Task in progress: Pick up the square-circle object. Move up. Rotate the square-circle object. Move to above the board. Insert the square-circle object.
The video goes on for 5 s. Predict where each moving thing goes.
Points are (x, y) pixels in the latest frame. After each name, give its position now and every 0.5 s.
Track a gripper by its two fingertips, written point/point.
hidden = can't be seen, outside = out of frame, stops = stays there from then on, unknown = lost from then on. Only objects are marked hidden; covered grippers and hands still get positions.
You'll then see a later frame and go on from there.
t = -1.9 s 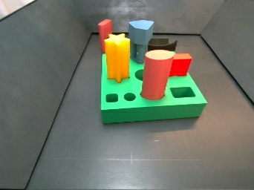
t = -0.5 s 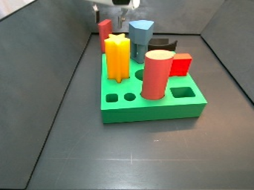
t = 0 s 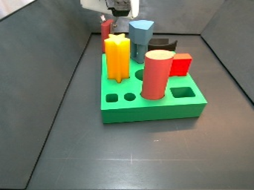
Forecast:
red square-circle two-pronged peg: (108, 36) (108, 36) (108, 35) (107, 23) (108, 11) (109, 0) (110, 0) (110, 2) (111, 14) (111, 26) (112, 39)
gripper: (114, 34)/(105, 32) (114, 34)/(105, 32) (114, 33)/(105, 31) (113, 20)/(104, 18) (116, 6)/(105, 4) outside outside outside (118, 3)/(105, 3) (118, 24)/(107, 24) (118, 40)/(108, 39)

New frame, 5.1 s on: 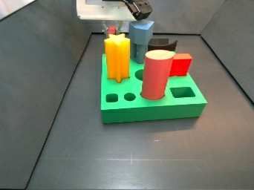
red square-circle two-pronged peg: (112, 42) (112, 42) (112, 42) (112, 42) (112, 42) (112, 42) (112, 42) (112, 42) (112, 42) (112, 42) (114, 35)
gripper: (119, 41)/(108, 41) (124, 41)/(103, 41) (126, 29)/(101, 29) (125, 20)/(100, 19) (124, 21)/(102, 17) (121, 22)/(104, 16) (117, 23)/(108, 16) (113, 24)/(112, 15) (111, 29)/(112, 20) (112, 44)/(113, 34) (115, 40)/(115, 36)

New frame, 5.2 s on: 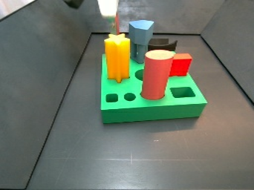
red square-circle two-pronged peg: (115, 30) (117, 15) (117, 3) (118, 0) hidden hidden hidden hidden hidden (112, 0) (105, 16)
gripper: (115, 34)/(116, 29) (117, 16)/(117, 12) outside outside outside outside outside outside outside outside (115, 18)/(91, 18)

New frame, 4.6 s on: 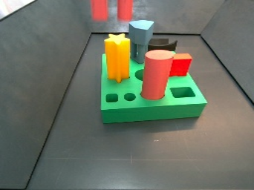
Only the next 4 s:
red square-circle two-pronged peg: (112, 0) (103, 20) (112, 47) (117, 63) (109, 68) (108, 72) (116, 76) (117, 80) (113, 84)
salmon-red cylinder peg: (156, 75) (156, 75) (156, 75) (155, 74) (155, 75) (155, 75) (156, 75) (155, 74) (151, 74)
gripper: outside (115, 25)/(92, 24) (125, 54)/(105, 54) (130, 69)/(112, 70) (121, 71)/(103, 73) (117, 74)/(99, 75) (128, 79)/(109, 80) (129, 82)/(112, 82) (123, 85)/(106, 86)

